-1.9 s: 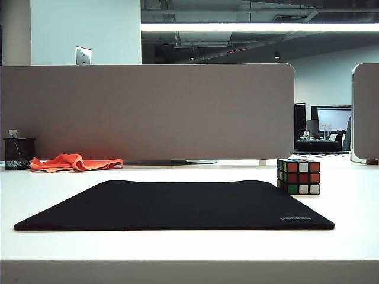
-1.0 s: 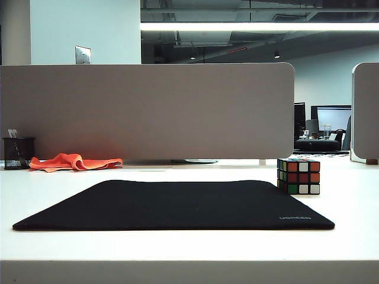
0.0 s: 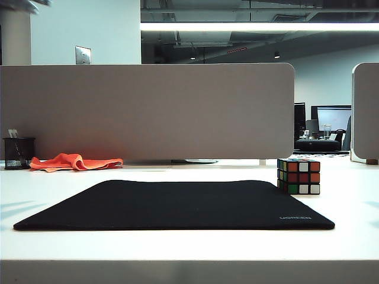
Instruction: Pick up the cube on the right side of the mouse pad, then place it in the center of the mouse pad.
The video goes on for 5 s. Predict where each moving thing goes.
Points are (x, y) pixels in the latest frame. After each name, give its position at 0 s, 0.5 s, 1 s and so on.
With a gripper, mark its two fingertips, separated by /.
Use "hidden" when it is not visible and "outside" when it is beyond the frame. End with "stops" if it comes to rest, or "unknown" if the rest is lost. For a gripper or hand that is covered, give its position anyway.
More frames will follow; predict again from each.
Rubik's cube: (298, 177) (298, 177) (298, 177) (298, 177) (298, 177) (298, 176) (297, 157) (268, 102) (226, 98) (193, 136) (180, 175)
robot's left gripper: (41, 13)/(53, 5) (76, 44)/(92, 32) (77, 46)/(95, 32) (78, 46)/(96, 31) (93, 40)/(110, 23) (95, 39)/(111, 21) (94, 40)/(111, 22) (94, 43)/(110, 26) (89, 44)/(106, 30) (89, 45)/(106, 31) (88, 48)/(105, 34)
robot's right gripper: outside (288, 22)/(331, 34) (278, 127)/(322, 129) (272, 152)/(315, 153) (278, 172)/(321, 171) (281, 173)/(319, 172) (284, 169)/(316, 167) (266, 92)/(295, 95) (203, 78)/(232, 85) (181, 147)/(212, 150) (162, 152)/(196, 154)

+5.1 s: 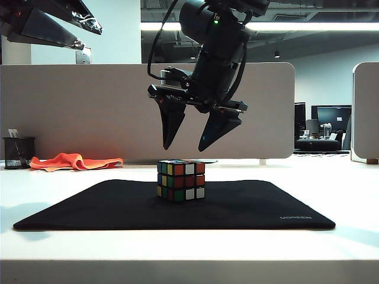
robot's left gripper: (88, 48)/(105, 34) (88, 48)/(105, 35) (89, 40)/(90, 40) (49, 25)/(50, 25) (13, 25)/(13, 24) outside outside outside outside outside outside
robot's right gripper: (161, 152)/(196, 154) (218, 76)/(223, 77) (289, 13)/(290, 13) outside outside outside outside outside outside outside outside

